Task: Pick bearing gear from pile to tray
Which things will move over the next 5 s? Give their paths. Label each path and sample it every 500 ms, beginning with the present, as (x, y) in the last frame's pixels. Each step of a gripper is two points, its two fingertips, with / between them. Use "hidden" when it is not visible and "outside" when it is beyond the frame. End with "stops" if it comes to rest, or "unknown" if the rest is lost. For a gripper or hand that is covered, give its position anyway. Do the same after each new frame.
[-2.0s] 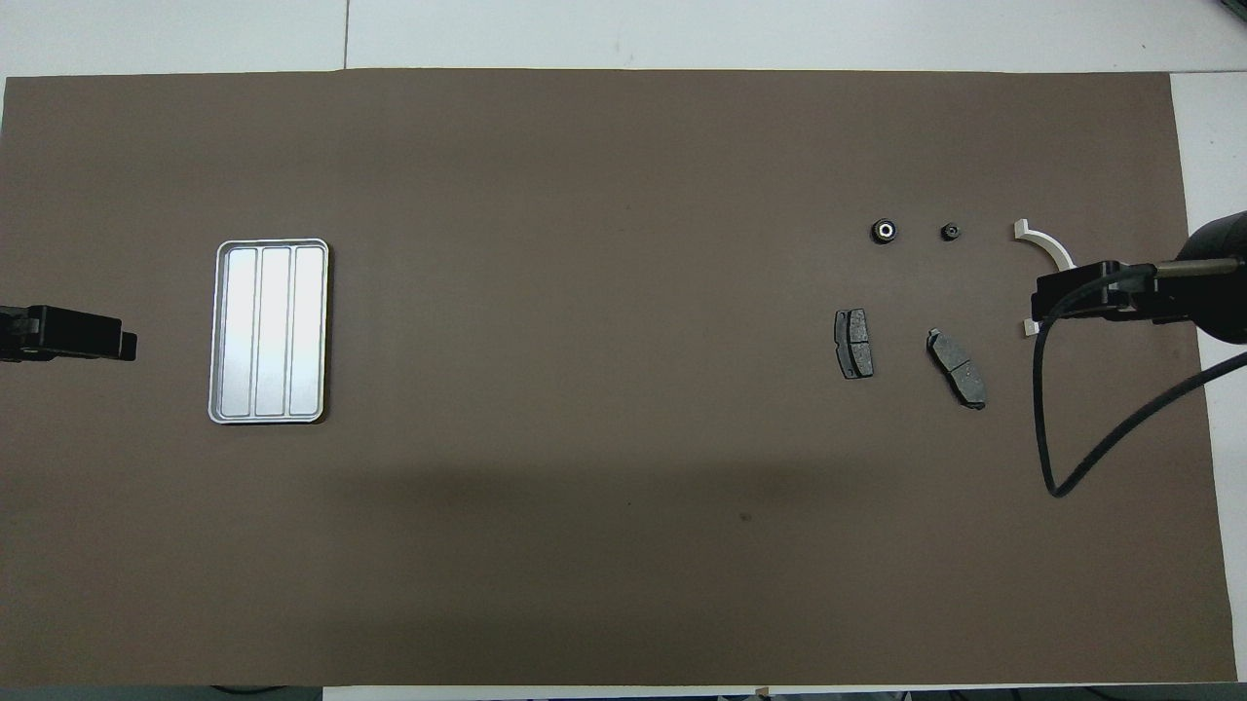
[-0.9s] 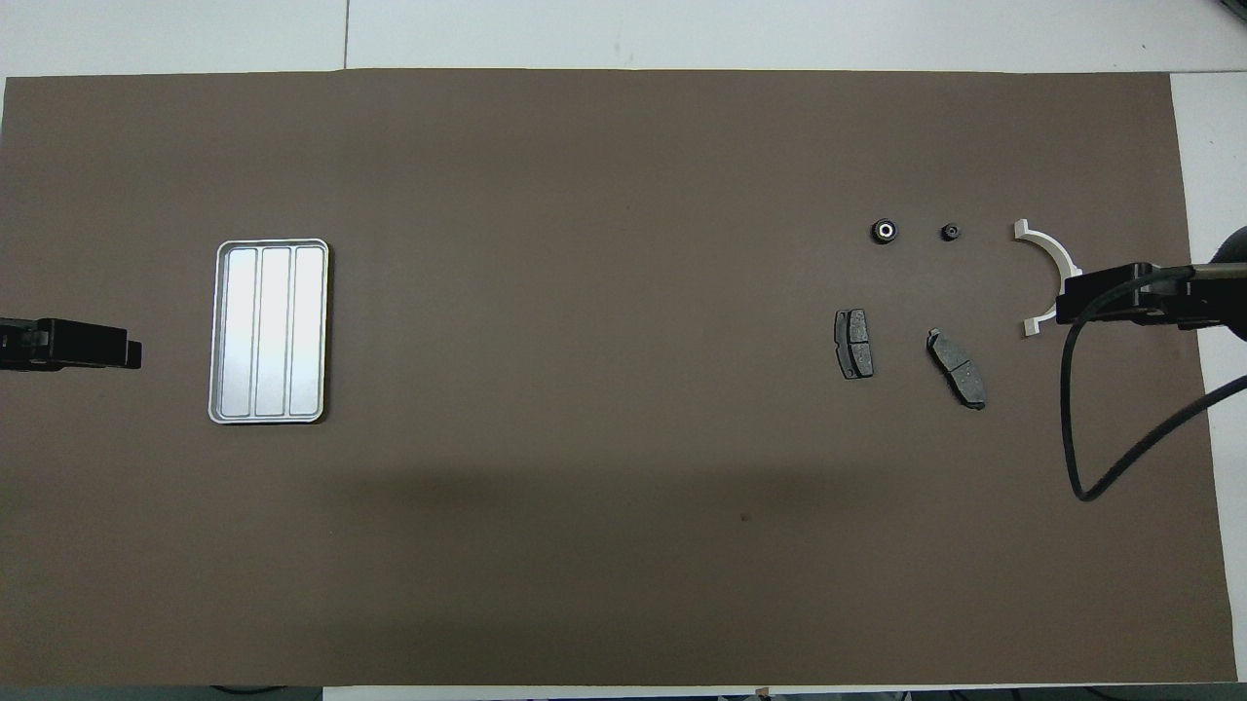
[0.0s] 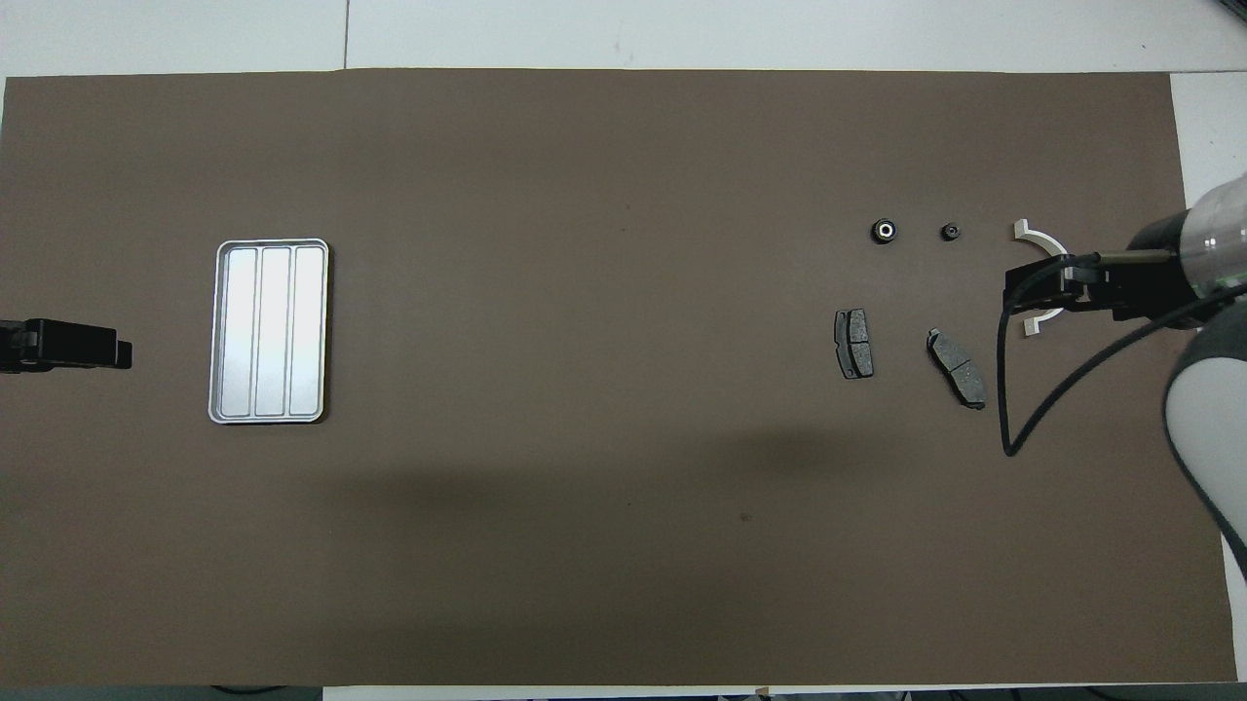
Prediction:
robot's left gripper: (117, 353)/(13, 359) (117, 353)/(13, 359) (120, 346)/(16, 352) (132, 345)/(30, 350) (142, 346)/(42, 351) (149, 350)/(49, 354) (149, 352)/(49, 356) (149, 348)/(50, 356) (148, 346)/(49, 354) (148, 342)/(49, 351) (138, 341)/(40, 354)
robot's right gripper: (1113, 308)/(1011, 302) (977, 267)/(897, 262) (924, 246)/(854, 242) (919, 243)/(854, 235) (917, 237)/(853, 224) (913, 234)/(859, 220) (898, 226)/(873, 220) (898, 226)/(873, 220) (902, 233)/(877, 227) (923, 227)/(895, 221) (837, 256)/(805, 250)

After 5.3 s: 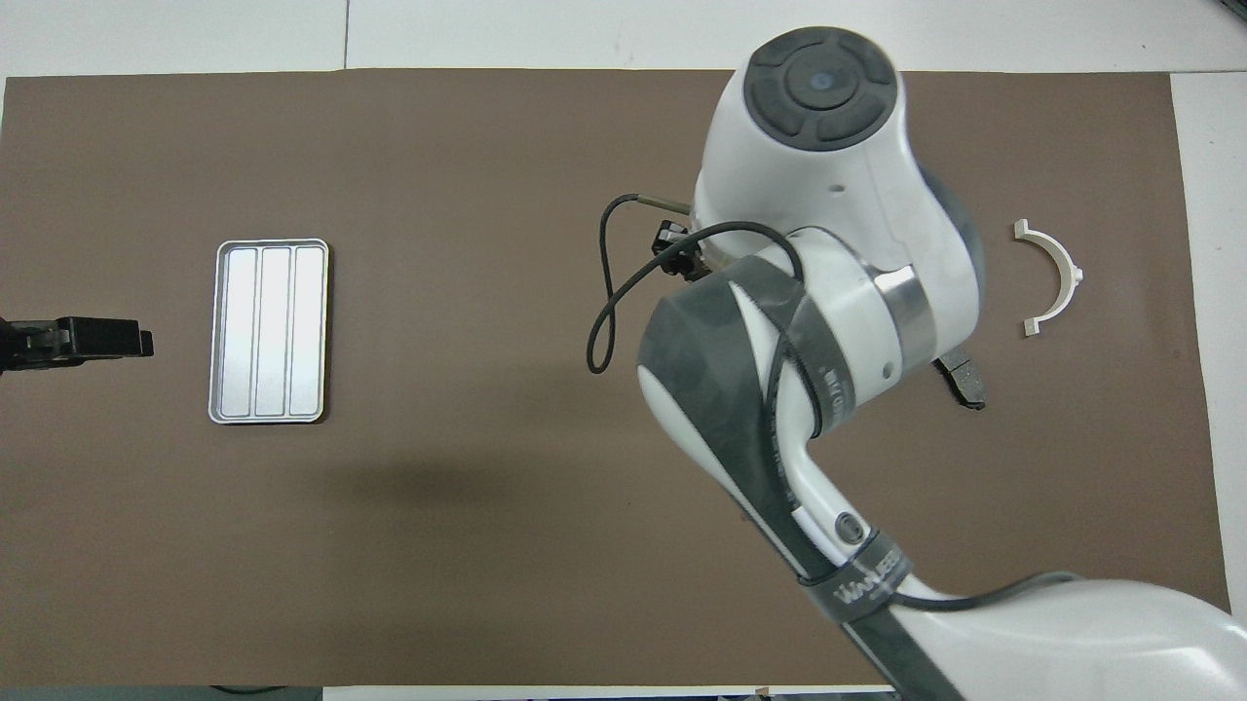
robot's left gripper: (138, 341)/(40, 355) (139, 342)/(40, 355) (150, 342)/(53, 356) (160, 340)/(65, 354) (166, 340)/(71, 354) (171, 339)/(76, 353) (207, 322)/(114, 337) (403, 265)/(324, 283) (492, 251)/(423, 274) (539, 302)/(473, 324) (561, 340)/(496, 361)
robot's right gripper: (738, 295)/(706, 283) (602, 353)/(573, 335) (559, 378)/(535, 361) (556, 369)/(534, 353) (561, 366)/(540, 351) (595, 372)/(541, 332) (836, 238)/(755, 216) (1008, 223)/(935, 218) (1007, 239)/(938, 234) (985, 245)/(920, 234) (979, 237)/(917, 225)

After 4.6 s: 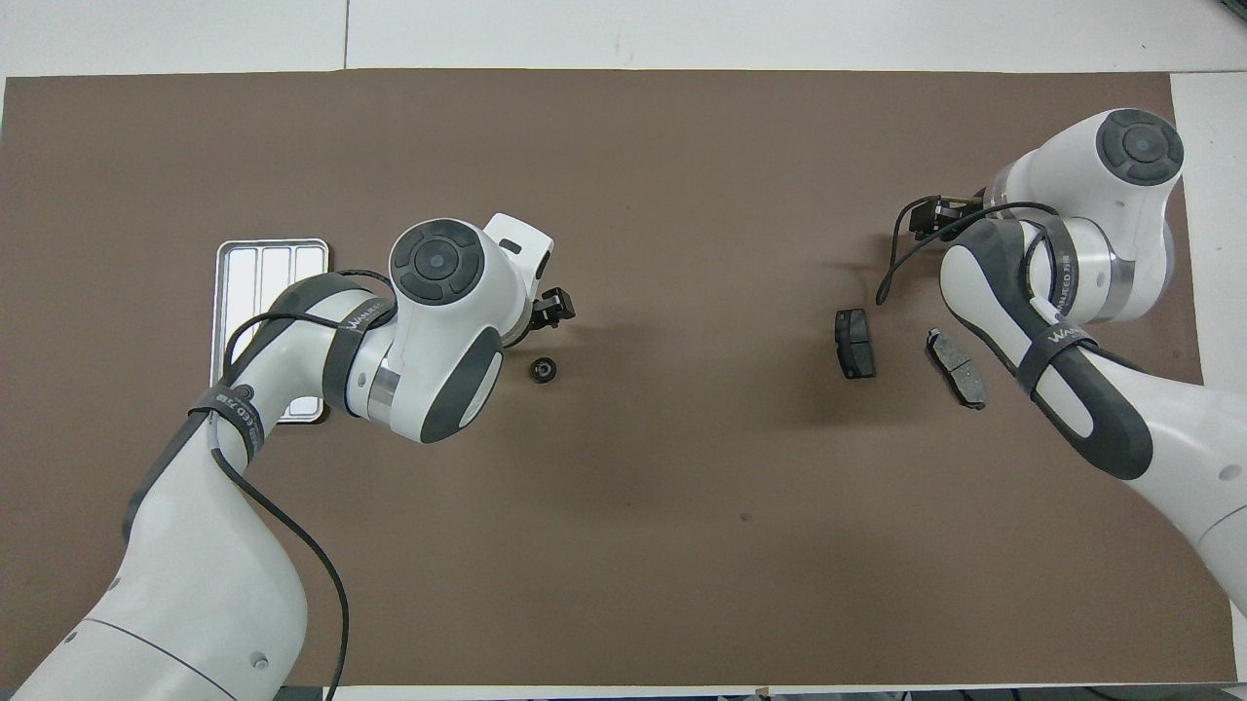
larger black bearing gear: (546, 370) (546, 370) (546, 370) hidden hidden hidden hidden hidden (220, 265) (189, 348) (238, 371)
robot's left gripper: (547, 315)/(482, 336) (561, 344)/(496, 365) (559, 350)/(495, 370) (572, 348)/(508, 368) (578, 358)/(514, 378) (576, 358)/(515, 377) (559, 363)/(533, 371) (480, 294)/(454, 302) (159, 257)/(124, 264) (190, 341)/(159, 346) (235, 367)/(207, 372)
robot's right gripper: (984, 246)/(918, 234) (978, 236)/(917, 224) (974, 237)/(921, 225) (966, 236)/(930, 228) (955, 233)/(939, 229) (981, 235)/(963, 231) (1046, 244)/(1022, 243) (1072, 282)/(1042, 283) (1041, 292)/(1011, 291) (785, 349)/(759, 342) (609, 378)/(589, 369)

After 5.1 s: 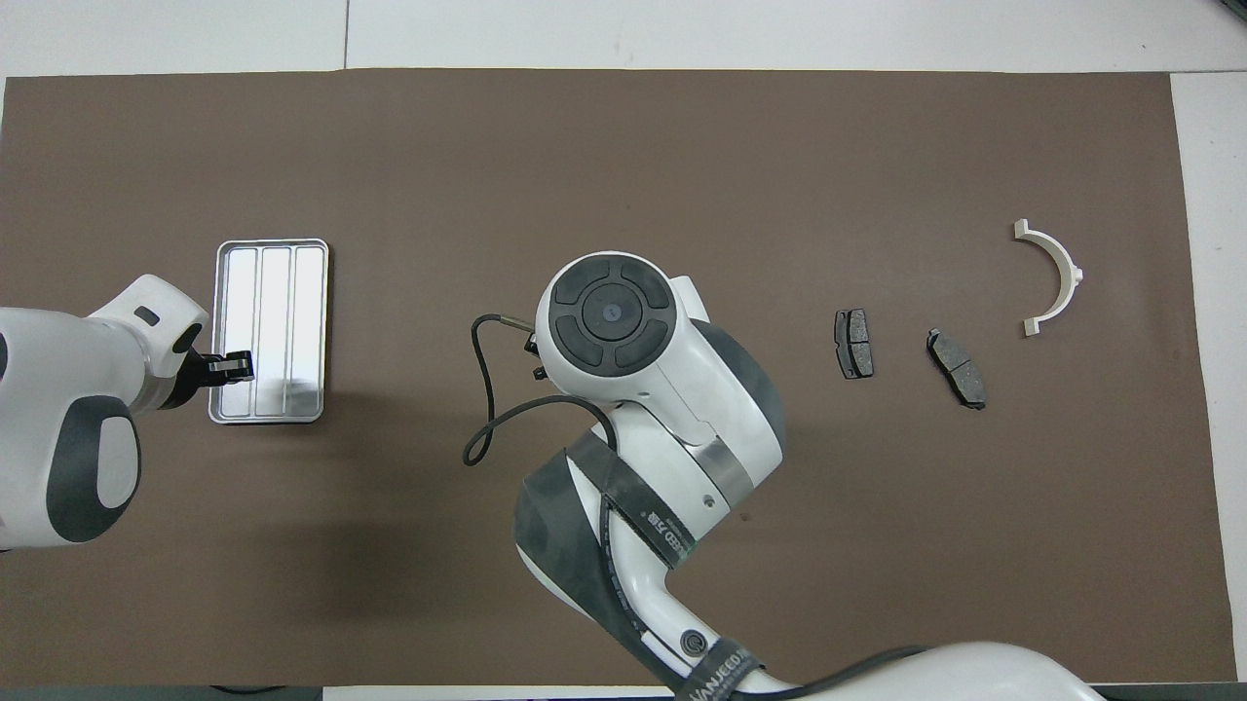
larger black bearing gear: (244, 374) (284, 376) (283, 383) (283, 389) (283, 389) hidden (283, 389) stops
robot's left gripper: (242, 368)/(214, 373) (284, 370)/(258, 374) (292, 384)/(266, 388) (300, 384)/(262, 390) (310, 319)/(236, 333) (481, 272)/(410, 288) (556, 277)/(495, 293) (591, 323)/(531, 338) (595, 345)/(537, 360) (614, 357)/(556, 372) (611, 361)/(556, 375)
robot's right gripper: (603, 375)/(584, 367) (589, 372)/(573, 364) (590, 366)/(574, 358) (621, 347)/(567, 315) (736, 281)/(669, 247) (875, 239)/(797, 229) (1043, 241)/(949, 243) (1157, 281)/(1050, 286) (1163, 322)/(1056, 327) (1161, 323)/(1055, 327) (1172, 299)/(1064, 304)

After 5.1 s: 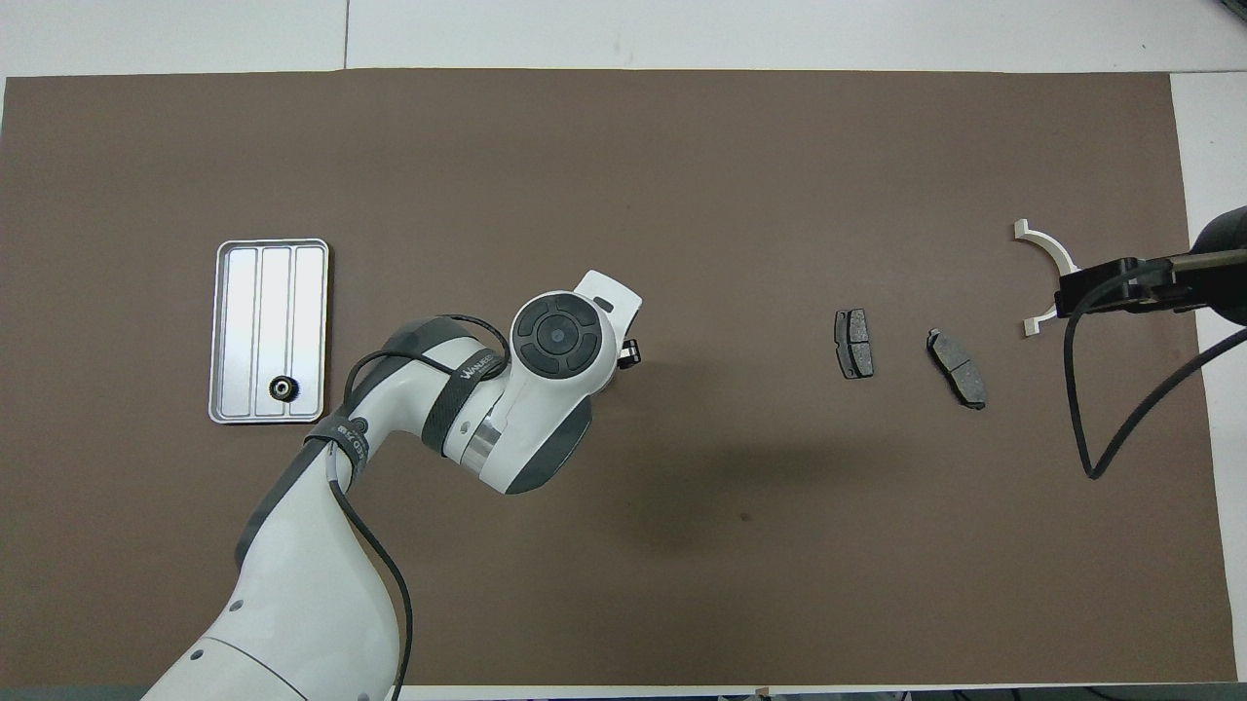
smaller black bearing gear: hidden hidden hidden (167, 260) (222, 280) (267, 298) (289, 304) stops
robot's left gripper: (604, 362)/(563, 372) (585, 359)/(568, 363) (422, 267)/(403, 272) (163, 253)/(140, 257) (218, 277)/(198, 280) (260, 293)/(242, 295) (283, 299)/(265, 301) (296, 306)/(279, 308) (307, 303)/(262, 308) (268, 241)/(192, 256) (149, 212)/(55, 232)

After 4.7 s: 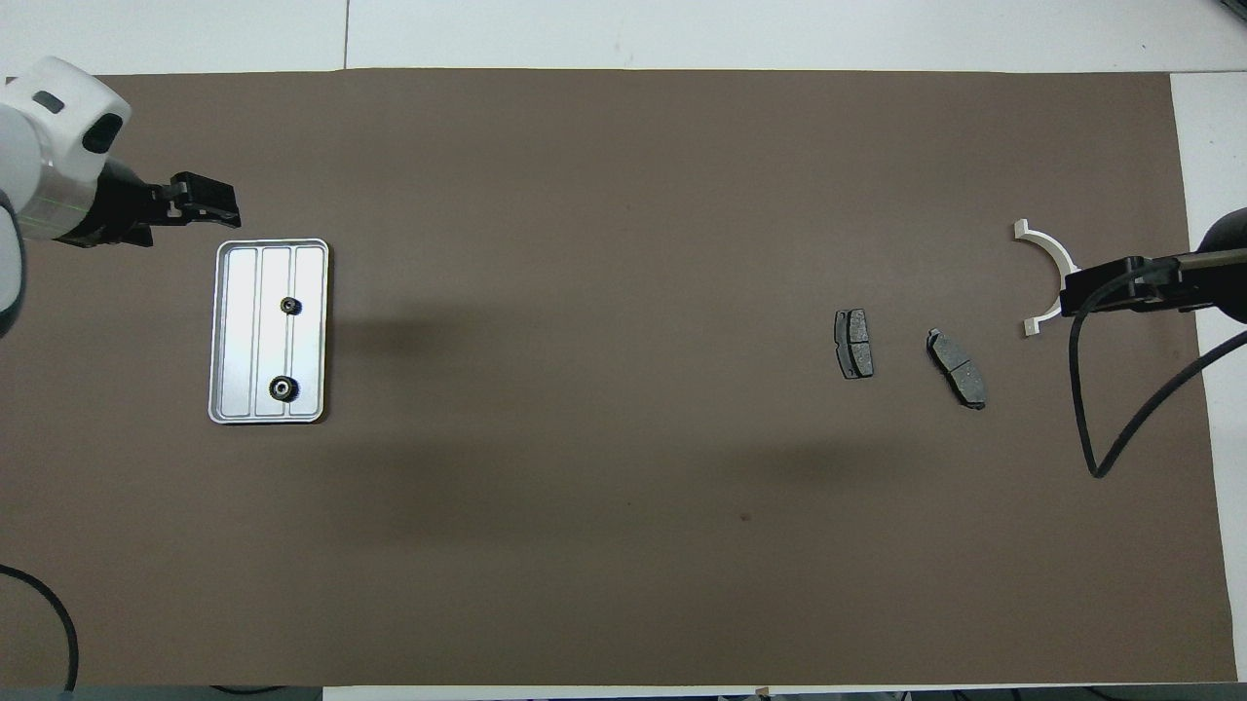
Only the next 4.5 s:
robot's left gripper: (229, 215)/(147, 233) (24, 257)/outside outside (131, 318)/(27, 326) (141, 327)/(34, 331) (163, 335)/(56, 337) (151, 316)/(43, 319) (156, 330)/(48, 333) (183, 350)/(80, 352) (186, 353)/(84, 354)

